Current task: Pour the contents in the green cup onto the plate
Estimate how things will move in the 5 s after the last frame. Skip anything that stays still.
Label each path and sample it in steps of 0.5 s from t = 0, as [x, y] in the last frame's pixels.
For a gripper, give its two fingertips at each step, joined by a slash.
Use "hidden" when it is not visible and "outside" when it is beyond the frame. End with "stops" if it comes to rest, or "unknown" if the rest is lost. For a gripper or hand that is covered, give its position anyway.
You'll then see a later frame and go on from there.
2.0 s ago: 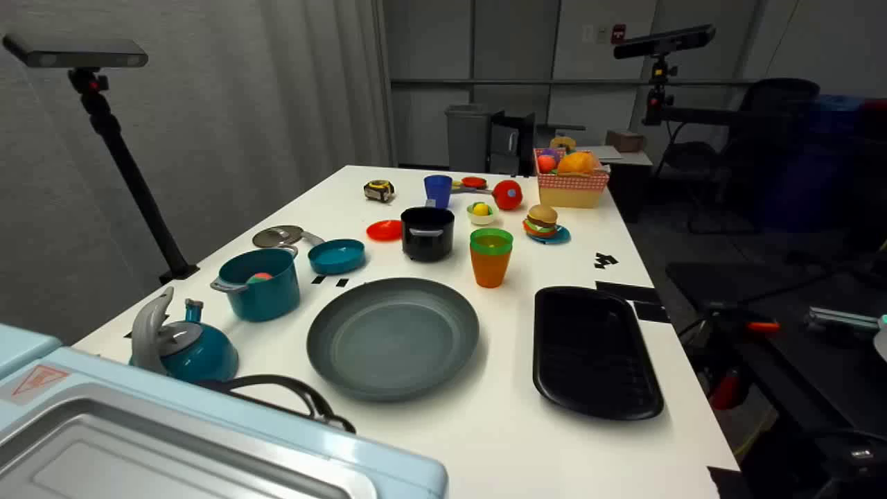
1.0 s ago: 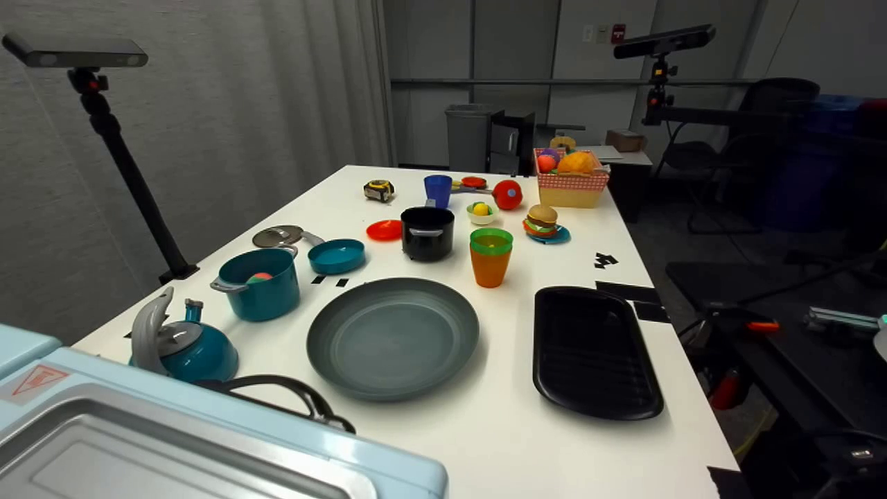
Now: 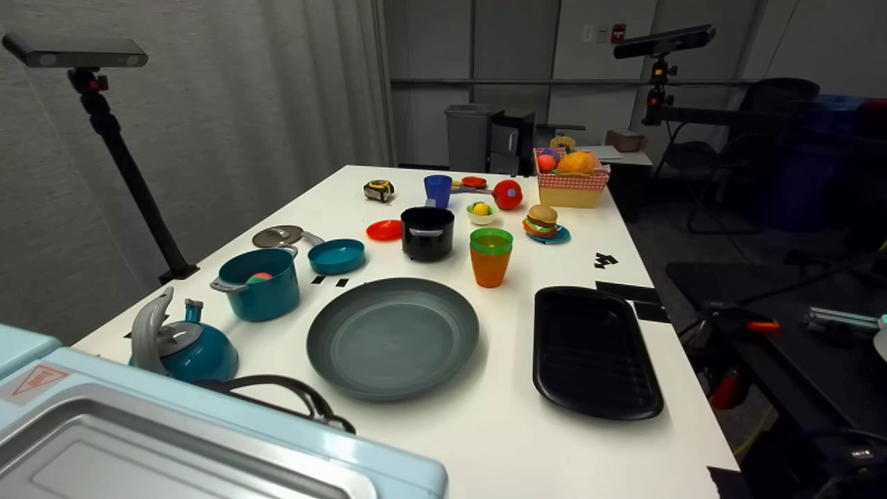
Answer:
gripper: outside [870, 116]/outside [835, 118]/outside [834, 118]/outside [836, 119]/outside [649, 132]/[682, 172] [598, 148]/[607, 189] [578, 148]/[577, 190] [559, 147]/[546, 186] stops

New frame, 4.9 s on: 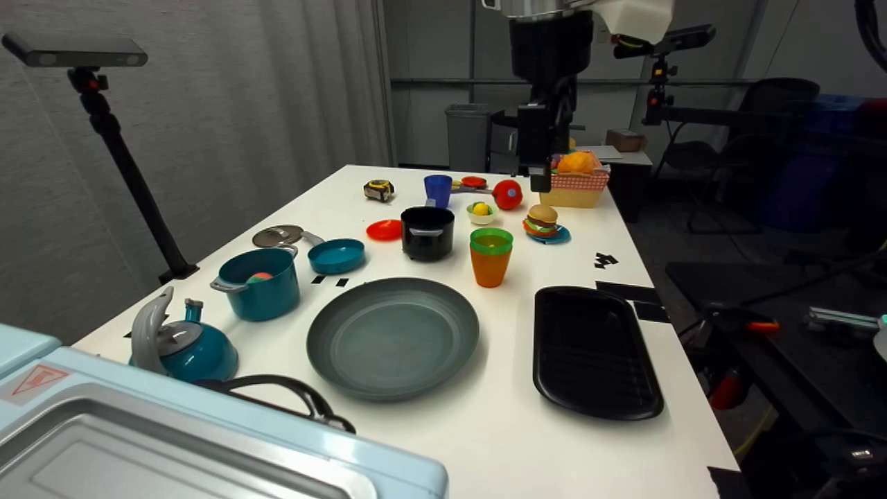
gripper: [558, 152]/[541, 187] [559, 154]/[541, 190] [552, 164]/[531, 200] [533, 183]/[521, 217] [531, 193]/[524, 227] [531, 194]/[524, 228] [525, 185]/[513, 220] [532, 225]/[527, 261] [529, 230]/[526, 266] [524, 237]/[522, 272] [495, 231]/[498, 261]

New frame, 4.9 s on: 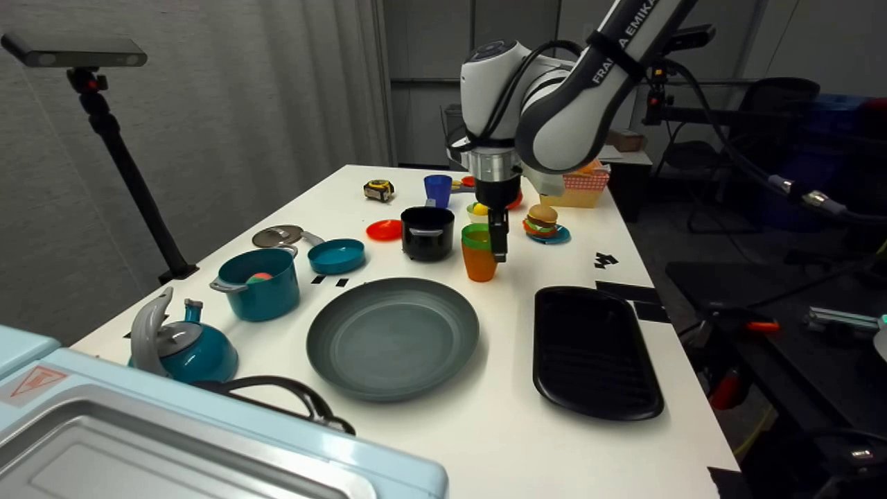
green cup nested in orange cup: [481, 252] [477, 252] [472, 252] [460, 247] [431, 233] [402, 219] [396, 206] [392, 193] hidden hidden [360, 100]
gripper: [500, 230]/[501, 261] [485, 237]/[496, 263] [477, 243]/[488, 265] [467, 236]/[477, 259] [438, 218]/[447, 243] [407, 204]/[421, 234] [397, 188]/[421, 219] [384, 168]/[417, 197] [367, 166]/[408, 192] [356, 147]/[399, 173] [338, 99]/[382, 133]

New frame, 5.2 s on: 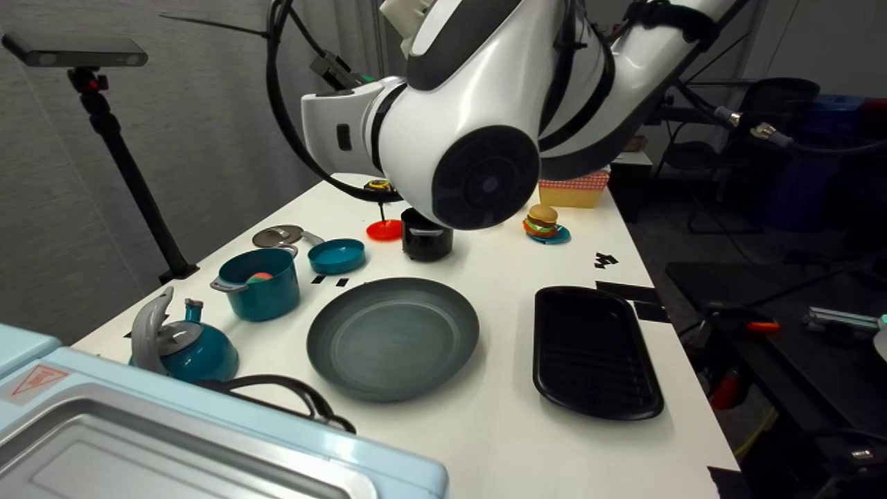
green cup nested in orange cup: [360, 100] [363, 106] [360, 105] [353, 94] [350, 80] [346, 70] [357, 81] [374, 106] [391, 130] [423, 167] [464, 191]
yellow toy fry: hidden hidden [428, 298] [446, 324] stops
yellow toy fry: hidden hidden hidden hidden hidden [446, 357] [425, 337] stops
yellow toy fry: hidden hidden hidden hidden hidden [378, 382] [353, 362] stops
gripper: [333, 77]/[375, 117] [341, 80]/[382, 119] [334, 75]/[378, 113] [327, 63]/[372, 101] [316, 35]/[362, 74] [314, 24]/[361, 65] [330, 42]/[374, 82] [349, 71]/[388, 108] [379, 107]/[412, 140] [419, 146]/[447, 173] [467, 175]/[486, 198]

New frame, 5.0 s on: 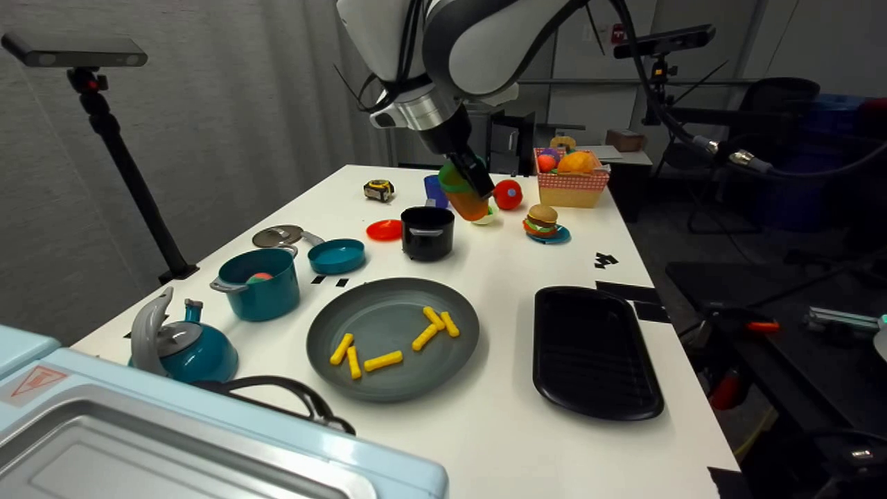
green cup nested in orange cup: [464, 191] [464, 227] [459, 254] [461, 266] [462, 266] [460, 264] stops
gripper: [467, 175]/[486, 198] [482, 217]/[490, 238] [466, 243]/[465, 266] [471, 258]/[470, 282] [472, 253]/[471, 281] [465, 244]/[462, 272] [461, 225]/[458, 252] [453, 205]/[450, 232] [451, 206]/[452, 235] [456, 212]/[458, 242] [457, 212]/[459, 242]

